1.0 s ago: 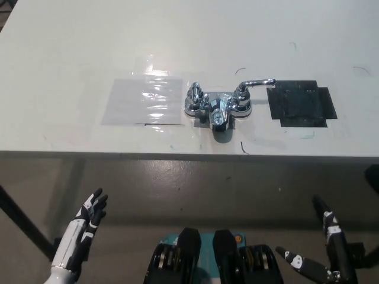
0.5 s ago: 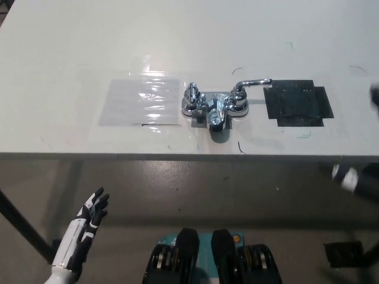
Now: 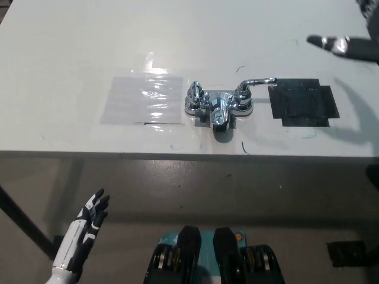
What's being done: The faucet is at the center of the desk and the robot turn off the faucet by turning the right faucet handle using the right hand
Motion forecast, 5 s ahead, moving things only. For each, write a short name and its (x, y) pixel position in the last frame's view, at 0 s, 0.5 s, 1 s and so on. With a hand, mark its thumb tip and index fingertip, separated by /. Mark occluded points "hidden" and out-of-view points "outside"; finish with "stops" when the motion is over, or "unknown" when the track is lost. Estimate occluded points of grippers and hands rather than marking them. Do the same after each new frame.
chrome faucet handle: (256, 85) (256, 85) (256, 85) (256, 85) (256, 85) (256, 85) (252, 85) (250, 88) (246, 91) (240, 93) (239, 92)
right robot hand: (307, 39)/(347, 0) (271, 40)/(286, 8) (259, 78)/(272, 33) (250, 84)/(264, 43) (242, 85)/(254, 47) (240, 89)/(252, 52) (239, 104)/(248, 67) (235, 109)/(243, 69) (228, 116)/(239, 69) (216, 123)/(237, 70) (206, 124)/(233, 67)

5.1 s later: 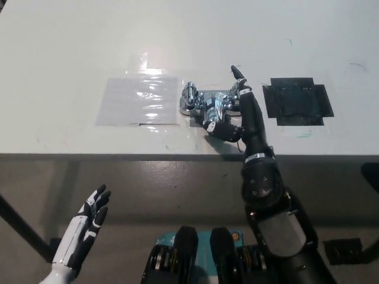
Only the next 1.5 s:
right robot hand: (204, 124)/(232, 66) (223, 72)/(273, 17) (280, 24)/(365, 0) (297, 181)/(372, 109)

